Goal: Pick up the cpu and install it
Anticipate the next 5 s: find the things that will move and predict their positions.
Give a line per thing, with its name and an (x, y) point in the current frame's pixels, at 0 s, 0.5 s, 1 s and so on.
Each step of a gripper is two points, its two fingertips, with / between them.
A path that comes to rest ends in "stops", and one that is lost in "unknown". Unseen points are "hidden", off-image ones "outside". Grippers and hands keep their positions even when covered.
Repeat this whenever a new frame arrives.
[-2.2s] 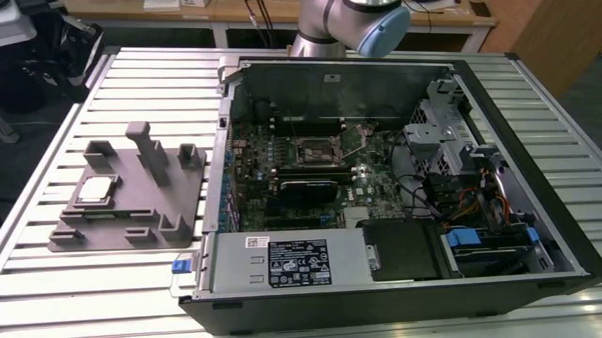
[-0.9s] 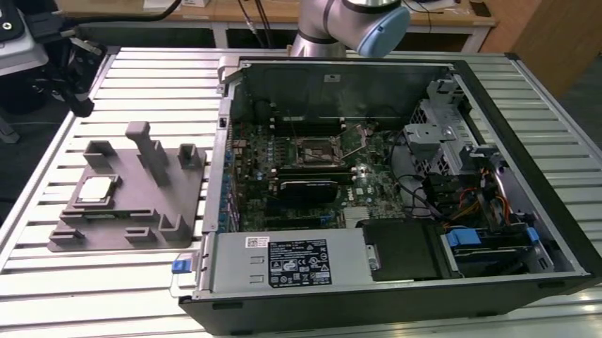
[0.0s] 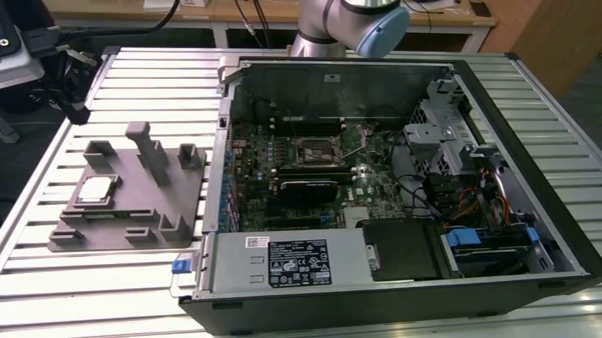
gripper: (88, 124)/(87, 124) (87, 129)/(87, 129) (87, 133)/(86, 133) (87, 138)/(86, 138) (85, 142)/(85, 142) (84, 144)/(84, 144) (84, 144)/(84, 144) (84, 145)/(84, 145) (84, 145)/(84, 145) (86, 148)/(85, 148) (88, 151)/(87, 151)

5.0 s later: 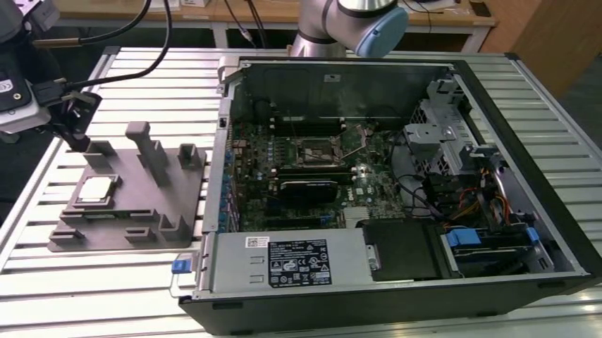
gripper: (88, 151)/(87, 151) (89, 152)/(88, 152) (90, 155)/(90, 155) (92, 158)/(92, 158) (94, 161)/(94, 161) (95, 162)/(95, 162) (96, 164)/(96, 164) (99, 167)/(99, 167) (100, 171)/(99, 171) (97, 174)/(97, 174) (96, 177)/(95, 177)

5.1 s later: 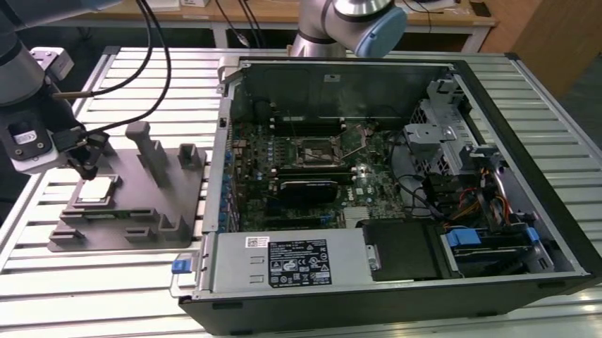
gripper: (96, 178)/(95, 178) (95, 181)/(94, 181) (95, 184)/(95, 184) (96, 186)/(96, 186) (98, 188)/(98, 188) (98, 188)/(98, 188) (100, 189)/(96, 188) (105, 189)/(90, 188) (110, 188)/(85, 188) stops

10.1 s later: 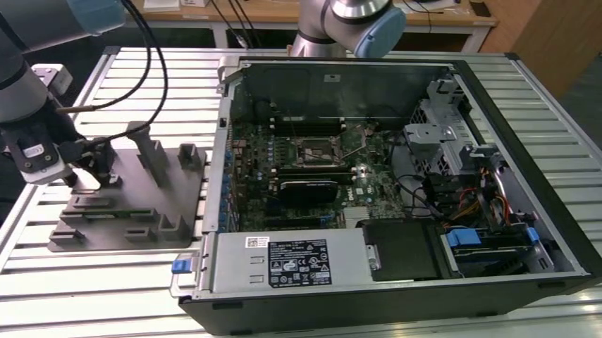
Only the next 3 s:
silver square CPU: (88, 181) (85, 177) (82, 173) (78, 169) (74, 165) (71, 161) (68, 158)
gripper: (108, 185)/(81, 186) (105, 181)/(78, 182) (102, 177)/(74, 178) (99, 174)/(71, 174) (96, 170)/(67, 170) (93, 166)/(64, 166) (90, 161)/(60, 161)

